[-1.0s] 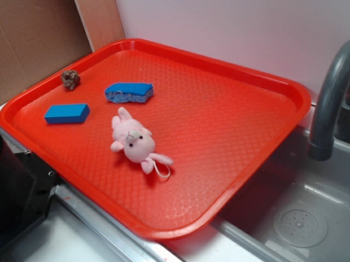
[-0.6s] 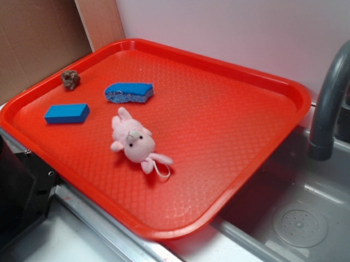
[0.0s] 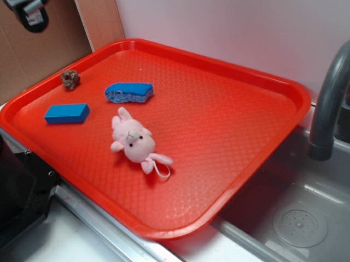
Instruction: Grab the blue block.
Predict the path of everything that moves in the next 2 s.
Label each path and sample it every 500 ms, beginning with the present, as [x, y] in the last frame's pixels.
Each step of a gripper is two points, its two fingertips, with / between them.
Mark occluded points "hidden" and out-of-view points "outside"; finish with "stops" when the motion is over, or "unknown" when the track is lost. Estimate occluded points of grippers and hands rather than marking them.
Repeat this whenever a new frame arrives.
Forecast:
blue block: [67, 114] [67, 114] [67, 114] [61, 120] [43, 69]
robot's right gripper: [29, 13]/[46, 29] [42, 66]/[35, 90] [66, 101]/[59, 123] [74, 113]/[72, 133] [52, 67]/[62, 82]

